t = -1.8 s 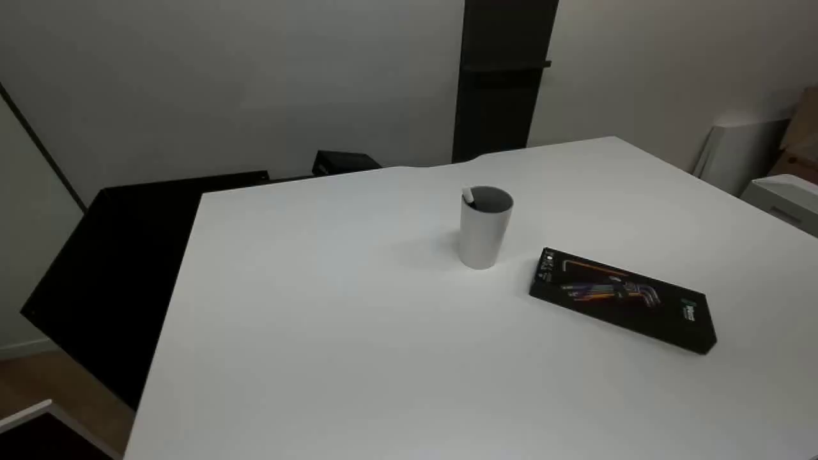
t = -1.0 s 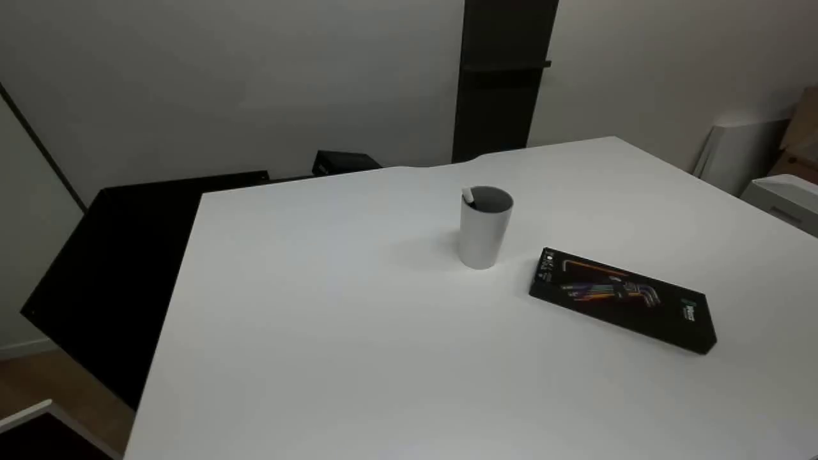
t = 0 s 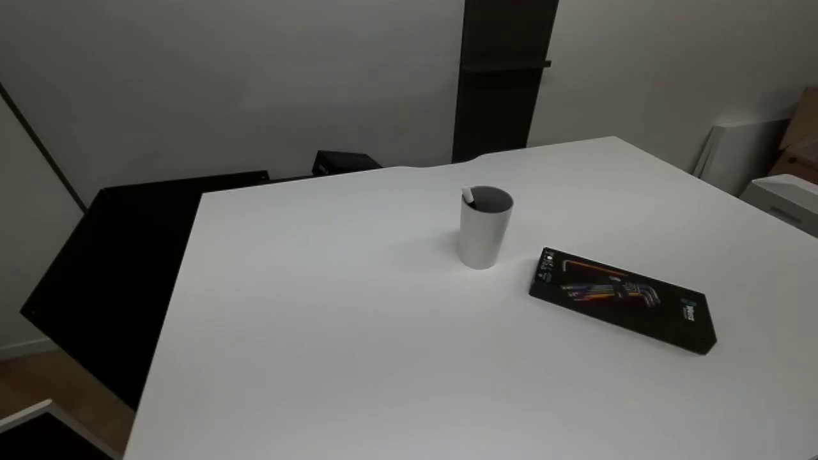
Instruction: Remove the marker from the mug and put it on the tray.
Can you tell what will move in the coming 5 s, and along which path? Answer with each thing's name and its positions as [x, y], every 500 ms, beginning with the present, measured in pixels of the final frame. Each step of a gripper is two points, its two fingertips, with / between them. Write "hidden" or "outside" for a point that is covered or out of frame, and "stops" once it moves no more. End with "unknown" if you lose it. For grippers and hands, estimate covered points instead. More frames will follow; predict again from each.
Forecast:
gripper: outside outside [713, 62]/[679, 58] [642, 54]/[625, 59] [599, 53]/[603, 67] [558, 58]/[564, 74] [549, 68]/[553, 84] [554, 72]/[560, 90] [538, 106]/[548, 130] [502, 127]/[506, 154] [476, 152]/[470, 181]

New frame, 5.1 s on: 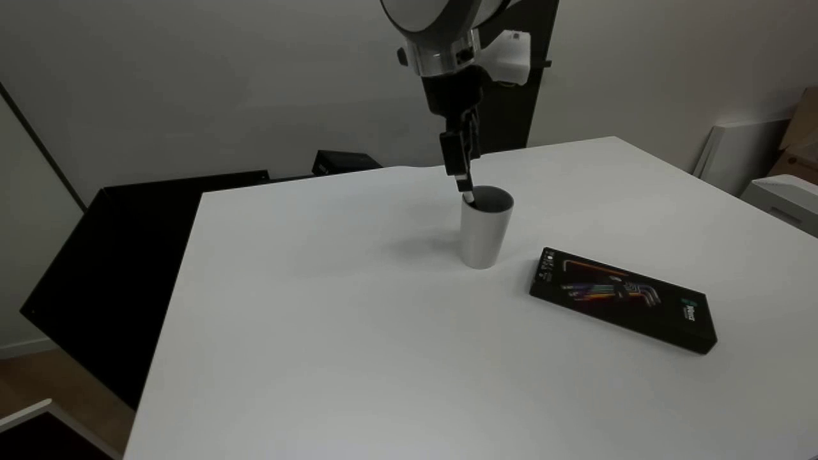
black and white marker: [478, 225] [478, 225] [479, 225] [480, 223] [482, 207] [497, 182] [519, 153] [542, 123] [578, 142] [592, 177] [599, 214]
gripper: [473, 159]/[466, 188] [471, 169]/[461, 199] [471, 177]/[462, 200] [469, 188]/[466, 197] [473, 181]/[470, 189] [475, 140]/[471, 148] [489, 101]/[485, 108] [528, 84]/[526, 90] [564, 106]/[562, 110] [575, 143]/[574, 148] [578, 183]/[578, 188]

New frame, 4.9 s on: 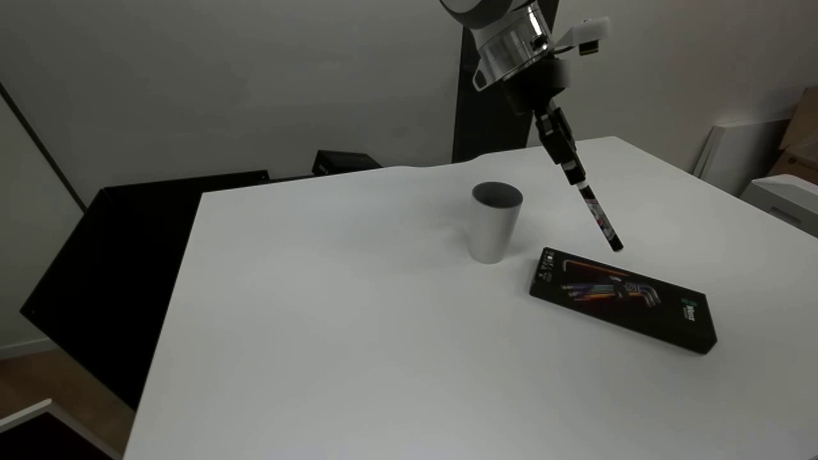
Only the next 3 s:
black and white marker: [597, 211] [613, 233] [629, 255] [634, 264] [631, 274] [624, 284] [624, 284]
gripper: [577, 178]/[577, 183] [588, 208]/[590, 214] [602, 221]/[604, 227] [615, 223]/[617, 230] [619, 222]/[625, 235] [596, 193]/[596, 217] [589, 144]/[567, 163]

